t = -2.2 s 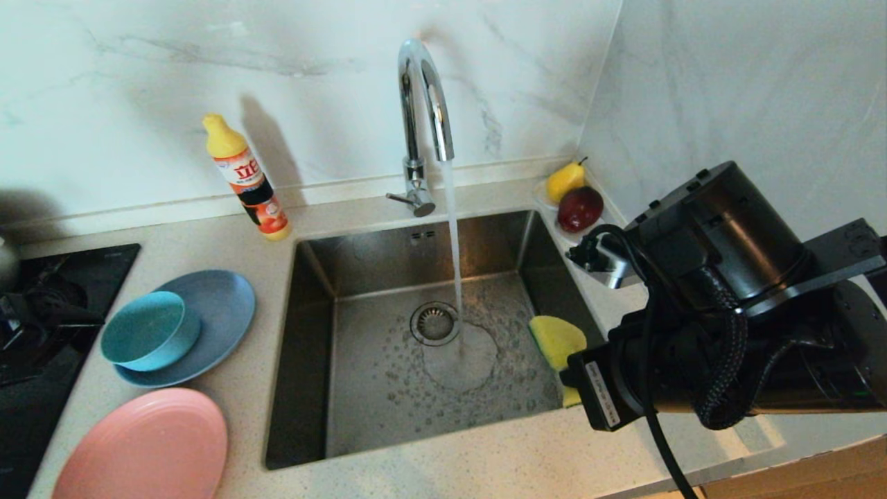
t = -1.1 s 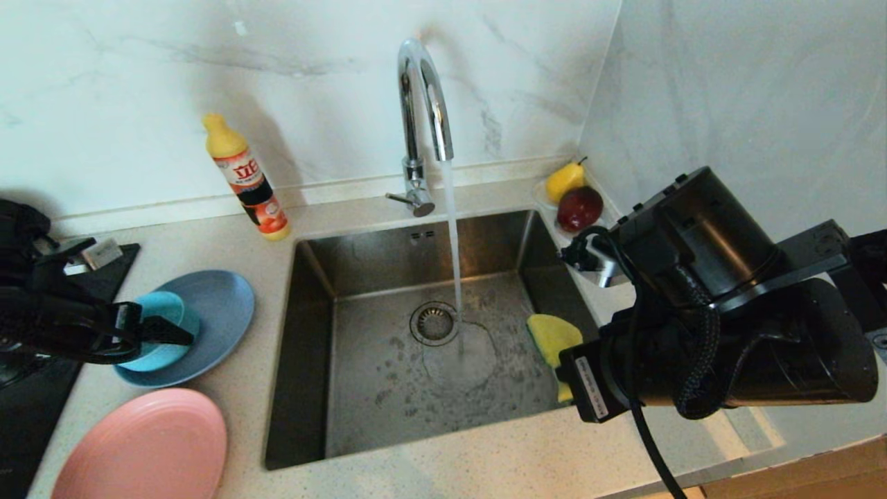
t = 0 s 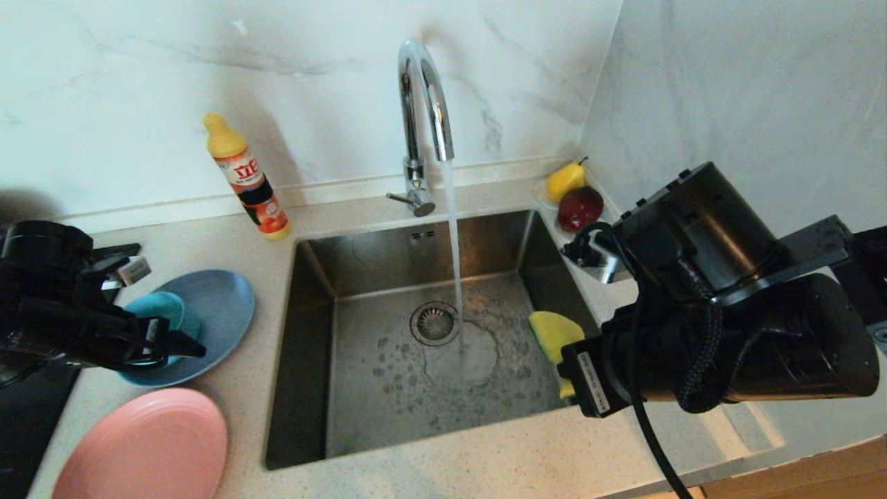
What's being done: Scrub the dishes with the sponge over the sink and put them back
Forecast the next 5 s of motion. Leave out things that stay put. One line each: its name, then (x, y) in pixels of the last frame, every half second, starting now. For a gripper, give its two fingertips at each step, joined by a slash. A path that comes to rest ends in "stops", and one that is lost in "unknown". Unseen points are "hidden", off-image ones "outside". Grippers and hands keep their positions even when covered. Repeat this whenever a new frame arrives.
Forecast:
teal bowl: (150, 331) (132, 342) (125, 335) (118, 330) (76, 360) (34, 390) (2, 415) (1, 431) stops
blue plate: (183, 328) (167, 330) (161, 331) stops
robot's left gripper: (144, 356)/(201, 351) (171, 351)/(172, 351) (170, 352)/(170, 352) (157, 315)/(158, 315) (101, 288)/(102, 288) (7, 347)/(8, 347) (4, 394)/(5, 393) outside/(13, 396) outside/(3, 346) outside outside

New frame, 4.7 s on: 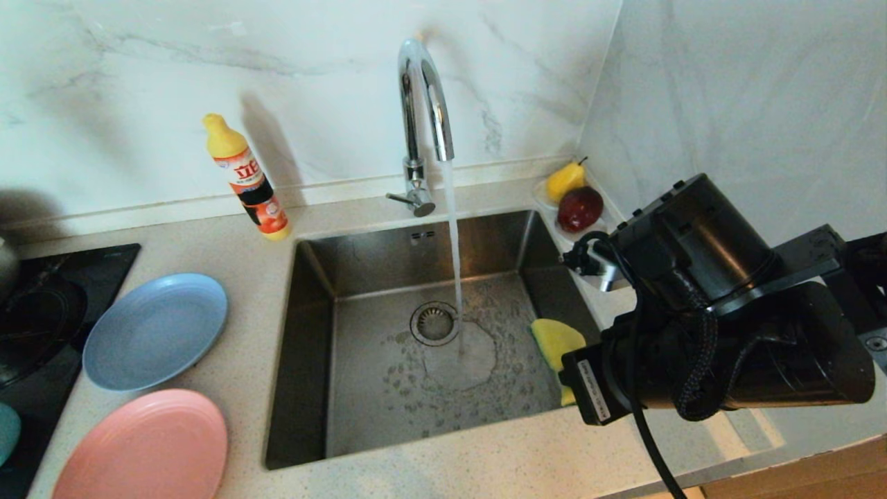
teal bowl: (1, 437) (1, 437) (1, 437) (1, 435) (1, 434) (1, 432) (0, 408) hidden (73, 207) (173, 221) (305, 254)
robot's left gripper: outside outside outside outside outside outside outside outside outside (160, 246)/(162, 245) (288, 274)/(290, 274)

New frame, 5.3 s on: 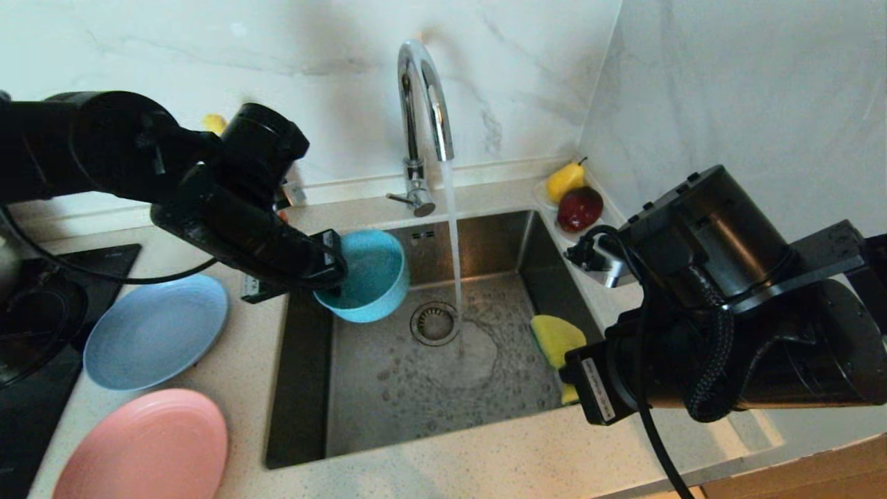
teal bowl: (360, 276) (417, 294) (430, 294) (436, 290) (440, 289) (443, 289) (446, 291) (443, 291) (418, 268) (378, 196) (338, 124)
robot's left gripper: (331, 294)/(332, 293) (383, 310)/(385, 309) (397, 309)/(399, 308) (405, 306)/(407, 306) (408, 303)/(410, 302) (412, 302)/(414, 302) (416, 305)/(418, 304) (417, 307)/(419, 306) (383, 294)/(385, 294) (328, 227)/(330, 226) (294, 148)/(296, 148)

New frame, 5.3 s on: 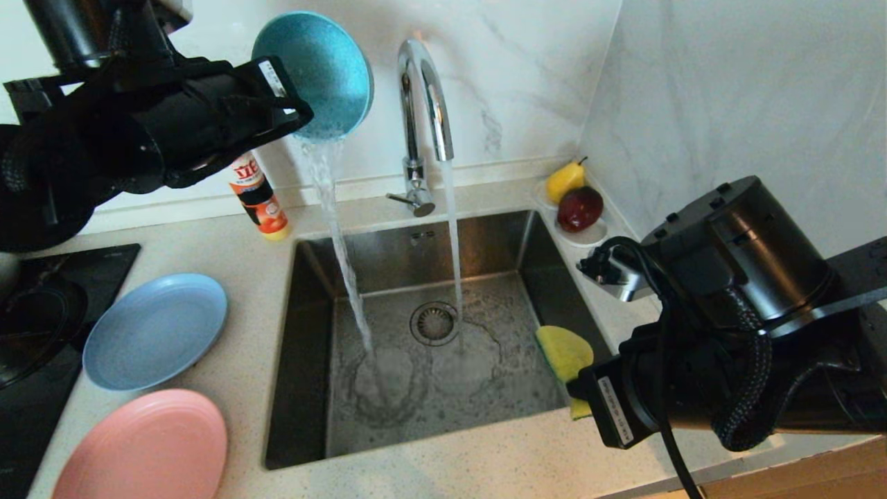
teal bowl: (312, 76) (289, 33) (271, 19) (268, 57) (295, 189) (335, 264) (391, 263) (446, 261) (461, 269) (466, 280) (470, 290)
yellow and green sponge: (570, 371) (569, 375) (568, 375) (567, 372) (573, 362) (576, 349) (544, 348) (512, 347) (504, 334) (503, 317) (500, 303)
robot's left gripper: (282, 95)/(284, 95) (261, 42)/(263, 41) (230, 11)/(233, 10) (241, 54)/(243, 54) (269, 212)/(271, 212) (302, 248)/(304, 248) (354, 238)/(356, 238) (404, 241)/(407, 241) (413, 237)/(415, 237) (411, 247)/(414, 248) (426, 267)/(428, 268)
robot's right gripper: (567, 395)/(569, 394) (568, 398)/(569, 398) (568, 400)/(570, 400) (565, 399)/(566, 398) (570, 391)/(571, 390) (580, 381)/(581, 380) (556, 390)/(557, 389) (505, 386)/(507, 386) (485, 365)/(487, 365) (482, 327)/(483, 327) (475, 312)/(476, 312)

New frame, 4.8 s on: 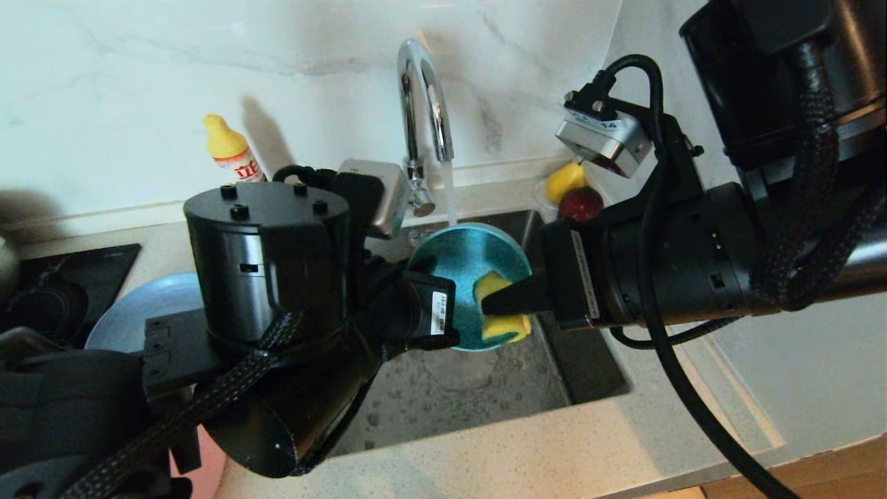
teal bowl: (468, 287) (472, 296) (473, 301) (471, 297) (471, 283) (471, 269) (471, 259) (470, 258) (468, 265) (472, 275) (475, 280)
yellow and green sponge: (502, 308) (497, 295) (497, 284) (503, 284) (492, 297) (480, 309) (478, 310) (503, 280) (509, 259) (494, 263) (488, 269)
robot's left gripper: (422, 261)/(424, 261) (427, 271)/(430, 272) (425, 274)/(427, 275) (420, 270)/(423, 270) (420, 239)/(422, 240) (420, 236)/(423, 236) (420, 236)/(423, 237) (418, 236)/(421, 237) (418, 243)/(421, 243) (421, 254)/(424, 255) (425, 256)/(427, 257)
robot's right gripper: (478, 315)/(479, 315) (473, 305)/(475, 305) (486, 291)/(487, 292) (510, 289)/(512, 289) (495, 318)/(497, 318) (463, 342)/(465, 342) (469, 336)/(471, 336) (508, 296)/(509, 296) (507, 255)/(508, 255) (482, 271)/(483, 271) (463, 288)/(465, 289)

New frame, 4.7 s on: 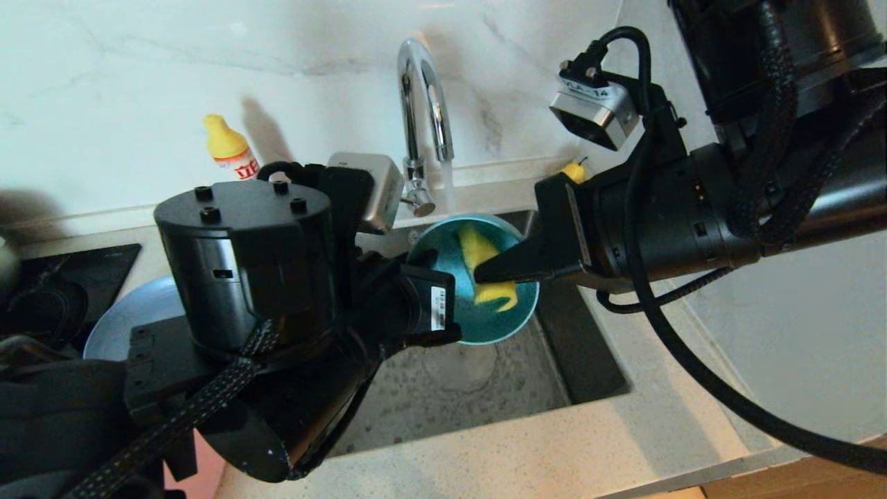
teal bowl: (474, 279) (475, 279) (471, 269) (471, 262) (471, 256) (469, 259) (464, 262) (454, 275) (430, 285) (418, 296) (417, 306)
yellow and green sponge: (486, 269) (491, 268) (510, 262) (486, 295) (464, 324) (487, 303) (509, 280) (518, 266) (563, 264) (595, 275) (607, 287)
robot's left gripper: (423, 254)/(426, 255) (425, 256)/(427, 256) (423, 246)/(426, 246) (422, 237)/(425, 237) (421, 235)/(424, 235) (422, 237)/(424, 238) (415, 240)/(418, 241) (408, 253)/(410, 253) (387, 257)/(389, 257) (376, 294)/(378, 294) (390, 311)/(392, 311)
robot's right gripper: (470, 282)/(472, 282) (478, 275)/(479, 275) (510, 279)/(512, 280) (482, 328)/(484, 328) (442, 353)/(443, 353) (480, 328)/(481, 328) (503, 300)/(504, 300) (521, 277)/(523, 278) (561, 271)/(563, 271) (592, 295)/(593, 295) (605, 318)/(606, 318)

